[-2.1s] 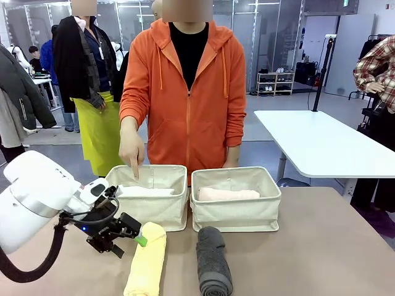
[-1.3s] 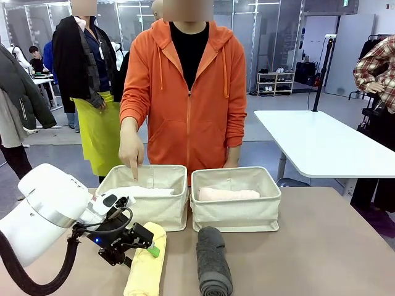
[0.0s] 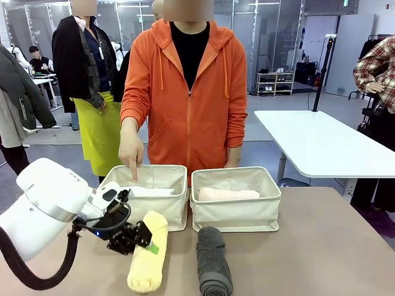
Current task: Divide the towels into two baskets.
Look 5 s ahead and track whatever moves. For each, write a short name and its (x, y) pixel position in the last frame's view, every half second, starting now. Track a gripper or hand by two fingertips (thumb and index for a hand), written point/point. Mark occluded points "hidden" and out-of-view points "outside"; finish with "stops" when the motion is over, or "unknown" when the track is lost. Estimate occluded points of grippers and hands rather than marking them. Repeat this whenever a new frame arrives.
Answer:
rolled yellow towel: (149, 252) (128, 231) (108, 209) (96, 197) (101, 193) (119, 177) (129, 181) (139, 186) (142, 189) stops
hand on the left: (139, 166)/(136, 181) (140, 166)/(136, 181) (140, 165)/(135, 181) (141, 165)/(136, 180) (142, 164)/(137, 179) (144, 163)/(139, 178) (146, 165)/(141, 178) (147, 167)/(143, 178) (151, 170)/(147, 179) stops
robot's left gripper: (158, 252)/(149, 256) (134, 212)/(126, 214) (91, 210)/(90, 205) (95, 205)/(98, 198) (96, 203)/(101, 194) (119, 181)/(124, 174) (135, 183)/(139, 176) (135, 196)/(143, 182) stops

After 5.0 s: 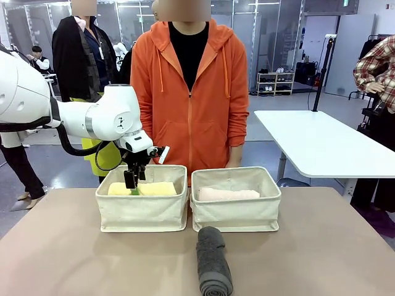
hand on the left: (154, 171)/(150, 179) (154, 171)/(150, 179) (154, 171)/(150, 179) (154, 171)/(149, 179) (156, 170)/(152, 179) (155, 152)/(153, 161) (154, 154)/(148, 167) (154, 160)/(144, 175) (154, 158)/(145, 173) (149, 157)/(141, 173) (148, 157)/(140, 174)
hand on the right: (225, 173)/(229, 183) (225, 173)/(229, 183) (225, 173)/(229, 183) (224, 173)/(228, 183) (225, 174)/(229, 183) (233, 174)/(237, 184) (244, 174)/(247, 183) (251, 173)/(254, 183) (249, 175)/(252, 184) (234, 175)/(237, 184) (230, 175)/(233, 184)
robot's left gripper: (137, 194)/(144, 180) (136, 191)/(143, 177) (95, 169)/(99, 162) (22, 171)/(29, 177) outside stops
robot's right gripper: outside outside outside outside outside outside outside outside (332, 219)/(322, 201) (279, 231)/(258, 215) (244, 245)/(219, 231)

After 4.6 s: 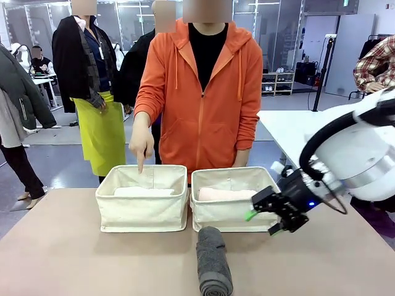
rolled dark gray towel: (214, 263) (214, 263) (214, 263) (214, 263) (213, 263) (212, 259) (214, 242) (216, 225) (217, 218) (206, 197) (175, 174)
robot's right gripper: (270, 234)/(247, 218) (241, 246)/(215, 233) (230, 253)/(203, 242) (223, 261)/(195, 251) (215, 266)/(192, 261) (207, 265)/(196, 263) (208, 255)/(197, 254) (210, 216)/(198, 217) (211, 217)/(199, 218) (207, 205)/(196, 208) (173, 171)/(169, 178)

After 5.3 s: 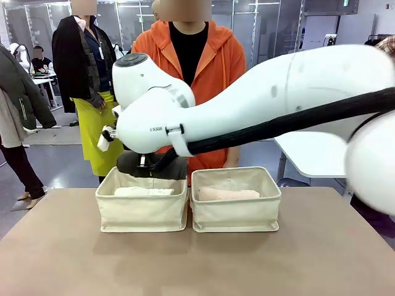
rolled dark gray towel: (152, 166) (151, 173) (151, 180) (150, 187) stops
hand on the left: (146, 157)/(139, 173) outside outside outside outside outside outside outside (147, 171)/(143, 179) stops
hand on the right: (223, 173)/(226, 183) outside outside outside outside outside outside outside (214, 173)/(218, 182) stops
robot's right gripper: (150, 166)/(148, 174) (144, 176)/(143, 185) (146, 177)/(146, 190) (147, 171)/(146, 189) (147, 165)/(144, 187) (147, 166)/(145, 188) (147, 166)/(145, 188) (146, 165)/(143, 186) (158, 161)/(146, 178) (202, 170)/(187, 171) (259, 177)/(245, 164)

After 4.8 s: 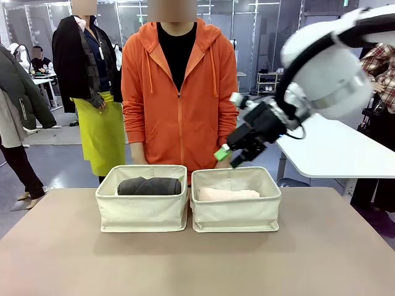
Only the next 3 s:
robot's right gripper: (232, 167)/(219, 158) (301, 196)/(287, 176) (320, 196)/(306, 173) (321, 198)/(306, 175) (383, 211)/(371, 182) outside outside

